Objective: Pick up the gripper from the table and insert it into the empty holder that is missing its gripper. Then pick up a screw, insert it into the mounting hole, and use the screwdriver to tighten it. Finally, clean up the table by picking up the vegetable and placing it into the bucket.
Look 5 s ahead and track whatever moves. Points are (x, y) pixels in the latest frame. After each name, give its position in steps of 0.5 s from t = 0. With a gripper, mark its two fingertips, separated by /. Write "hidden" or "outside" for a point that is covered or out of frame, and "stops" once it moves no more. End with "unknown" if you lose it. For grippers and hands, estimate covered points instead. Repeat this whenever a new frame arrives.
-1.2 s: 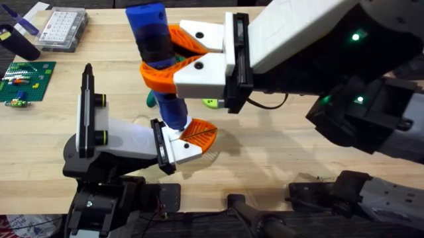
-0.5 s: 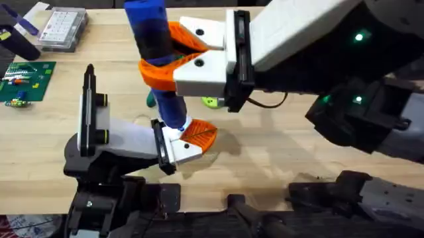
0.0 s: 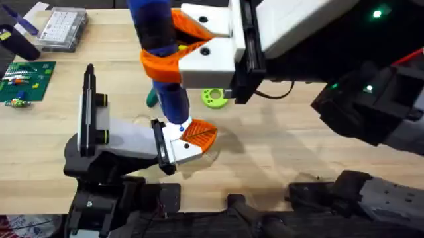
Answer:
blue electric screwdriver: (161, 54) (161, 64) (156, 66) (154, 63) (155, 63) (156, 67) (157, 67) (148, 45) (155, 19) (196, 23) (231, 29)
right gripper: (142, 55)/(147, 24) (144, 67)/(146, 38) (139, 69)/(142, 40) (138, 67)/(141, 37) (138, 67)/(142, 38) (139, 70)/(142, 42) (140, 70)/(143, 42) (127, 42)/(132, 9) (129, 1)/(136, 0) (176, 11)/(185, 3) (214, 30)/(227, 13)

